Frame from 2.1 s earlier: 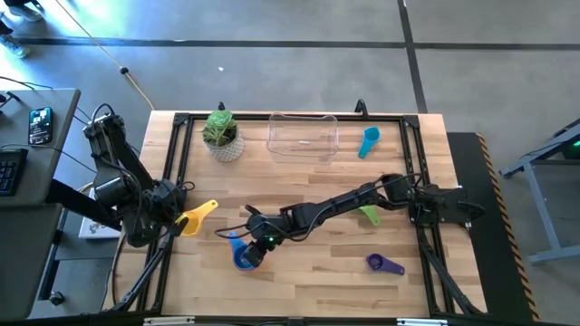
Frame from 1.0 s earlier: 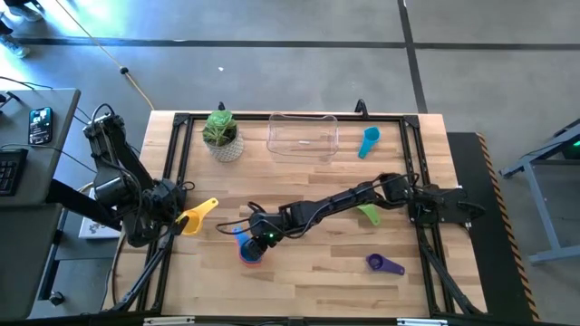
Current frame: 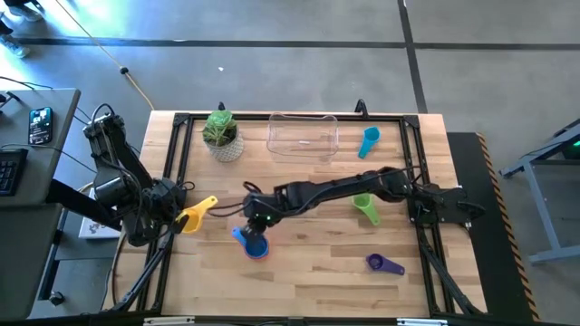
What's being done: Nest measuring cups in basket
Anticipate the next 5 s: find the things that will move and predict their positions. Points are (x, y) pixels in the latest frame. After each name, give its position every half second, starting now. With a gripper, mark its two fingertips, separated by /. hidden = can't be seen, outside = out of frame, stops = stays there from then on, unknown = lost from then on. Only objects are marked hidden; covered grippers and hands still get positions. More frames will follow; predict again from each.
yellow measuring cup: (196, 216) (198, 220) (206, 229) (214, 242) (218, 249) (220, 253) stops
robot's left gripper: (183, 215)/(183, 215) (186, 219)/(187, 220) (193, 229)/(193, 229) (200, 247)/(200, 247) (203, 250)/(203, 250) (202, 251)/(206, 252) (201, 245)/(205, 248) (201, 233)/(204, 238) (210, 252)/(209, 259) (218, 259)/(216, 265) (220, 267)/(218, 272)
robot's right gripper: (250, 227)/(254, 222) (250, 213)/(254, 207) (254, 213)/(258, 207) (255, 210)/(258, 204) (259, 212)/(262, 206) (260, 213)/(262, 207) (258, 223)/(261, 217) (236, 236)/(240, 230) (235, 207)/(240, 202) (239, 179)/(244, 174) (248, 184)/(253, 180)

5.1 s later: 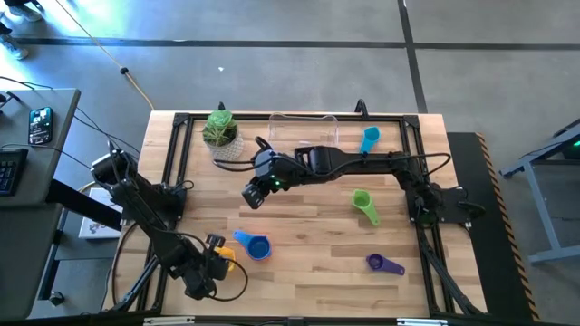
yellow measuring cup: (222, 255) (222, 255) (222, 255) (223, 254) (227, 249) (230, 245) (248, 238) (250, 240) (250, 243) stops
robot's left gripper: (220, 267)/(218, 272) (222, 269)/(219, 275) (222, 267)/(220, 272) (224, 268)/(222, 274) (222, 271)/(222, 271) (228, 262)/(227, 262) (253, 249)/(253, 249) (253, 254)/(253, 254) (254, 257)/(254, 258) (255, 255)/(254, 260) (252, 253)/(251, 259)
robot's right gripper: (248, 185)/(253, 180) (248, 185)/(253, 180) (248, 184)/(253, 180) (248, 185)/(253, 180) (248, 185)/(253, 180) (249, 175)/(254, 170) (256, 164)/(262, 160) (258, 165)/(264, 161) (258, 165)/(264, 161) (259, 165)/(264, 161) (267, 172)/(272, 167)

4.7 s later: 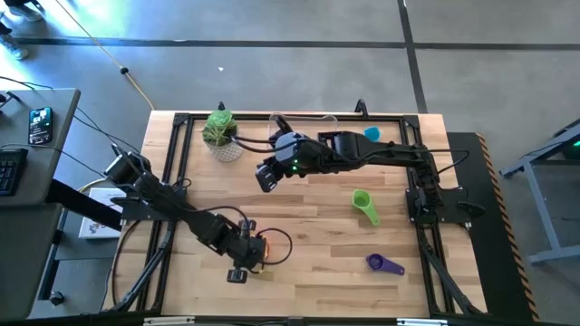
red measuring cup: (254, 247) (254, 247) (254, 247) (254, 247) (254, 247) (254, 247) (254, 247) (254, 247) (254, 247) (259, 240) (266, 230)
yellow measuring cup: (251, 245) (252, 245) (252, 245) (252, 245) (252, 245) (252, 245) (252, 245) (252, 245) (253, 245) (257, 238) (263, 225)
robot's left gripper: (255, 255)/(254, 261) (246, 247)/(245, 252) (226, 230)/(226, 235) (221, 221)/(221, 226) (219, 223)/(219, 228) (220, 226)/(221, 231) (230, 248)/(229, 253) (241, 265)/(239, 269) (247, 269)/(245, 273) (254, 259)/(252, 264) (265, 241)/(263, 246)
robot's right gripper: (259, 167)/(264, 162) (288, 182)/(294, 177) (315, 211)/(321, 205) (344, 222)/(350, 218) (355, 211)/(362, 208) (334, 210)/(339, 206) (326, 202)/(331, 199) (325, 199)/(331, 196) stops

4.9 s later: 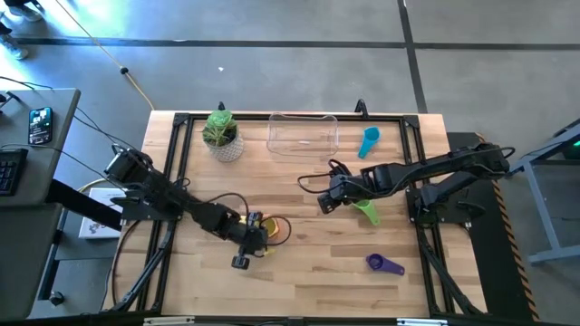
red measuring cup: (266, 230) hidden hidden hidden (269, 204) stops
yellow measuring cup: (262, 226) (265, 220) (269, 213) (271, 206) (267, 202) stops
green measuring cup: (365, 206) (365, 206) (365, 206) (365, 206) (367, 206) (369, 206) (370, 206) (362, 211) (328, 212) (313, 227) (312, 242)
robot's left gripper: (262, 245)/(261, 249) (271, 229)/(270, 233) (279, 219)/(279, 224) (287, 216)/(286, 221) (285, 196)/(285, 201) (279, 169)/(280, 174) (279, 167)/(280, 172) (270, 169)/(272, 174) (250, 174)/(251, 179) (240, 176)/(241, 181) (233, 172)/(234, 177)
robot's right gripper: (323, 198)/(328, 196) (323, 198)/(328, 195) (326, 197)/(332, 194) (341, 201)/(347, 198) (354, 208)/(359, 204) (353, 210)/(358, 206) (356, 210)/(359, 207) (352, 210)/(352, 210) (318, 208)/(318, 208) (302, 222)/(302, 222) (304, 240)/(304, 240)

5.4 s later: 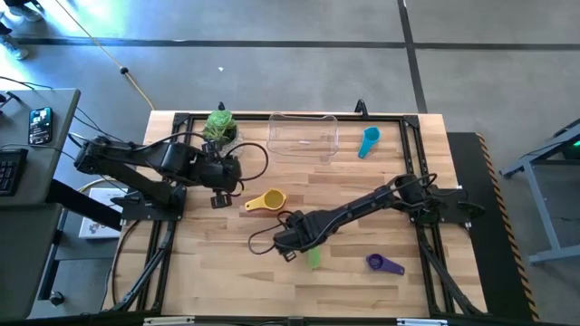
robot's left gripper: (232, 171)/(233, 176) (232, 171)/(233, 176) (231, 172)/(233, 177) (236, 179)/(242, 186) (265, 192)/(272, 197) (287, 213)/(294, 217) (296, 229)/(302, 232) (297, 229)/(303, 233) (300, 232)/(306, 236) stops
robot's right gripper: (303, 243)/(304, 242) (294, 241)/(298, 239) (299, 212)/(304, 209) (309, 183)/(312, 180) (340, 138)/(344, 134) (357, 117)/(361, 113) stops

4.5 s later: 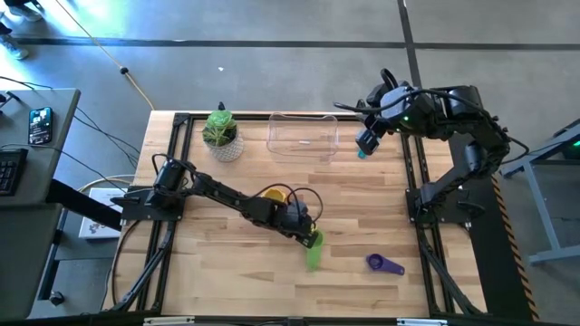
green measuring cup: (314, 247) (313, 248) (312, 248) (308, 249) (276, 226) (257, 197) (258, 195) (260, 198) (265, 199) stops
robot's left gripper: (302, 230)/(307, 233) (305, 232)/(307, 234) (306, 235)/(307, 235) (304, 237)/(304, 237) (274, 212)/(274, 212) (263, 183)/(263, 183) (264, 187)/(264, 188) (269, 189)/(269, 189) stops
robot's right gripper: (357, 116)/(360, 112) (357, 116)/(360, 112) (357, 116)/(360, 112) (357, 116)/(360, 112) (357, 116)/(360, 112) (355, 117)/(359, 113) (348, 120)/(351, 117) (342, 123)/(346, 119) stops

